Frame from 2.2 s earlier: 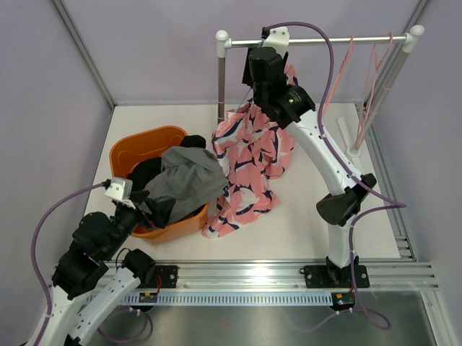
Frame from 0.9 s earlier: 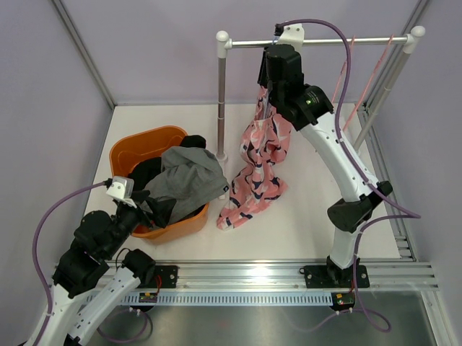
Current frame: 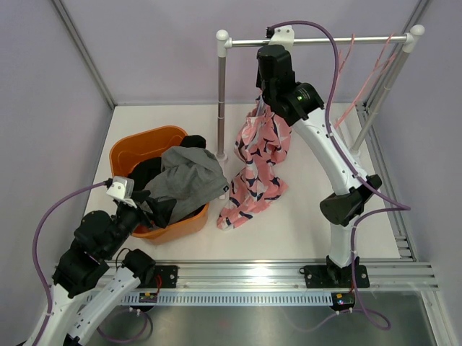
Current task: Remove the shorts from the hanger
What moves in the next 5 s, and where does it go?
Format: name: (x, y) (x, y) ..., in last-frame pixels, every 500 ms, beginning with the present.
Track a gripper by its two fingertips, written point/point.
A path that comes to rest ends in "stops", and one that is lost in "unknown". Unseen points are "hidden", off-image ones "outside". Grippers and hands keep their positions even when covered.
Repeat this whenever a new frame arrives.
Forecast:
pink patterned shorts: (257, 162) (260, 158) (264, 151) (279, 158) (298, 183) (304, 199) (307, 204) (310, 206) (309, 205) (309, 203) (308, 201)
blue wire hanger: (267, 97) (267, 95) (273, 90) (287, 104) (301, 139) (306, 157) (310, 161) (314, 163) (312, 160) stops
robot's left gripper: (151, 191)/(175, 199) (151, 191)/(176, 199) (152, 191)/(177, 199) (154, 191)/(178, 198) (175, 167)/(200, 175) (245, 145)/(273, 154) (262, 125)/(293, 131) (263, 129)/(293, 133) (260, 135)/(289, 141) (264, 128)/(294, 133) (270, 131)/(282, 132)
robot's right gripper: (266, 71)/(273, 71) (270, 70)/(270, 70) (273, 69)/(274, 69) (289, 67)/(290, 67) (298, 117)/(299, 117) (300, 133)/(301, 133) (302, 138)/(303, 137) (310, 140)/(310, 140) (307, 138)/(308, 138) (308, 134)/(308, 133) (308, 134)/(308, 134)

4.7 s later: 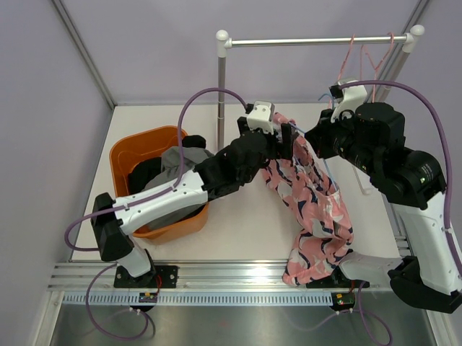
pink patterned shorts: (309, 203) (308, 200) (308, 199) (311, 204) (309, 208) (280, 207) (244, 193) (196, 168) (156, 157) (148, 172) (161, 197)
blue wire hanger: (313, 158) (311, 157) (309, 157) (311, 160) (312, 161) (309, 148) (306, 137) (307, 136) (303, 135) (298, 141) (300, 153)
robot's left gripper: (264, 130)/(292, 135) (272, 129)/(276, 129) (259, 109)/(261, 109) (262, 124)/(264, 124) (276, 147)/(278, 148) (305, 232)/(305, 236) (227, 104)/(229, 106) (87, 33)/(91, 33) (56, 14)/(60, 13) outside/(0, 36) (146, 106)/(148, 106)
robot's right gripper: (308, 134)/(309, 134) (308, 134)/(309, 134) (306, 140)/(307, 140) (308, 141)/(308, 141) (314, 137)/(314, 137) (302, 114)/(302, 114) (303, 108)/(304, 108) (309, 103)/(310, 102) (297, 104)/(297, 104) (291, 109)/(291, 108) (292, 124)/(292, 124)

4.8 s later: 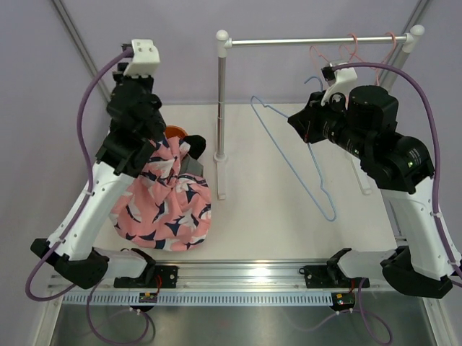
pink patterned shorts: (161, 195) (162, 202) (163, 207) (162, 205) (163, 203) (164, 201) (167, 185) stops
blue wire hanger: (299, 150) (301, 159) (303, 167) (303, 167) (303, 167) (303, 167) (301, 165) (299, 163) (296, 153) (289, 124) (280, 100)
robot's left gripper: (115, 74)/(118, 74) (174, 164)/(176, 163) (169, 164)/(187, 152) (143, 145)/(167, 138) (140, 198)/(164, 193) (158, 194)/(164, 193) (165, 166)/(166, 165) (175, 178)/(181, 174) (157, 164)/(176, 155) (148, 163)/(170, 158) (157, 180)/(178, 180)
robot's right gripper: (291, 118)/(292, 118) (296, 131)/(296, 131) (296, 136)/(296, 136) (296, 136)/(296, 136) (296, 136)/(297, 136) (296, 135)/(296, 135) (293, 135)/(294, 134) (291, 134)/(292, 134) (289, 129)/(289, 129) (284, 101)/(285, 101) (274, 74)/(275, 74)

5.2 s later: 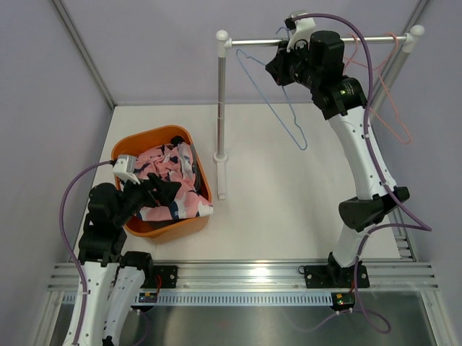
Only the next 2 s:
blue wire hanger: (275, 92) (277, 96) (283, 97) (279, 93) (283, 91)
robot's right gripper: (268, 67)/(269, 67) (266, 71)/(266, 71) (267, 77)/(276, 76) (279, 82)/(306, 78) (315, 152)/(340, 150)

